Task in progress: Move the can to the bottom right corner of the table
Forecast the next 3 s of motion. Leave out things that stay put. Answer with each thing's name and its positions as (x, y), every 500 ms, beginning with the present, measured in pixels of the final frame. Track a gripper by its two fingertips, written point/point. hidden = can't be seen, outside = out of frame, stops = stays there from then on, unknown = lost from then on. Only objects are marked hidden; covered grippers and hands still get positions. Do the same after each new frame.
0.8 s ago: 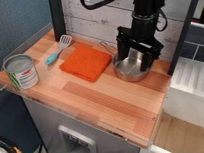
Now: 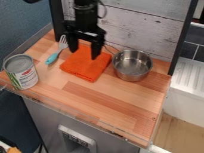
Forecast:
green bean can: (21, 72) (21, 72) (21, 72) (34, 74) (56, 78) (95, 89) (118, 96)
black robot gripper: (73, 52)/(94, 59) outside outside outside (19, 70)/(38, 75) (60, 74)/(78, 82) (85, 76)/(102, 87)

